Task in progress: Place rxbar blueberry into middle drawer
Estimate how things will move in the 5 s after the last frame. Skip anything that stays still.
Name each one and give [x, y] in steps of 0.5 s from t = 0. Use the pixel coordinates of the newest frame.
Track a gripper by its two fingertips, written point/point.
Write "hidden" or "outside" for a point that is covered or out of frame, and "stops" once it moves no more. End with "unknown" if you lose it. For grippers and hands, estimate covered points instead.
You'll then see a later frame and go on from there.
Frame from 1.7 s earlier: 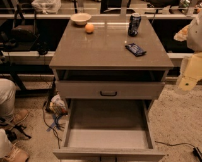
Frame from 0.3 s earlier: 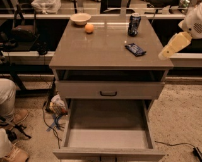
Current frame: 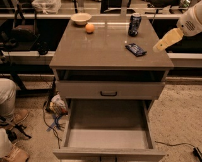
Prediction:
dark blue rxbar snack bar: [135, 50] [135, 50] [135, 50] [135, 50] [135, 50] [135, 50] [135, 50] [135, 50] [136, 49] [138, 44] [140, 43]
robot gripper with yellow fingers: [155, 50]/[158, 47] [140, 48]/[144, 45] [132, 48]/[137, 44] [128, 49]/[133, 45] [124, 50]/[129, 45] [121, 52]/[126, 46] [121, 53]/[126, 46] [123, 52]/[127, 46] [130, 48]/[131, 46] [132, 42]/[133, 40] [134, 41]/[135, 40]

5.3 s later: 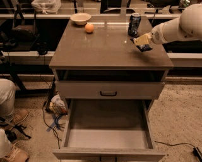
dark blue rxbar snack bar: [141, 44] [148, 55] [150, 67] [149, 68] [148, 77] [138, 97] [135, 107] [132, 111] [121, 117] [107, 122] [99, 123]
robot gripper with yellow fingers: [135, 42]/[136, 41] [142, 54]/[143, 52] [142, 67]/[143, 64] [141, 68]/[142, 65] [140, 77]/[141, 74] [131, 98]/[132, 95] [128, 108]/[129, 105] [125, 112]/[126, 108] [114, 118]/[115, 115] [101, 122]/[102, 120] [93, 123]/[94, 121]

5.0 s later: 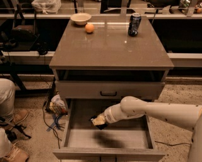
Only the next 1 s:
dark blue rxbar snack bar: [99, 123] [95, 124] [89, 128]
robot gripper with yellow fingers: [93, 123]/[94, 121] [90, 125]/[92, 122] [86, 129]/[90, 123]

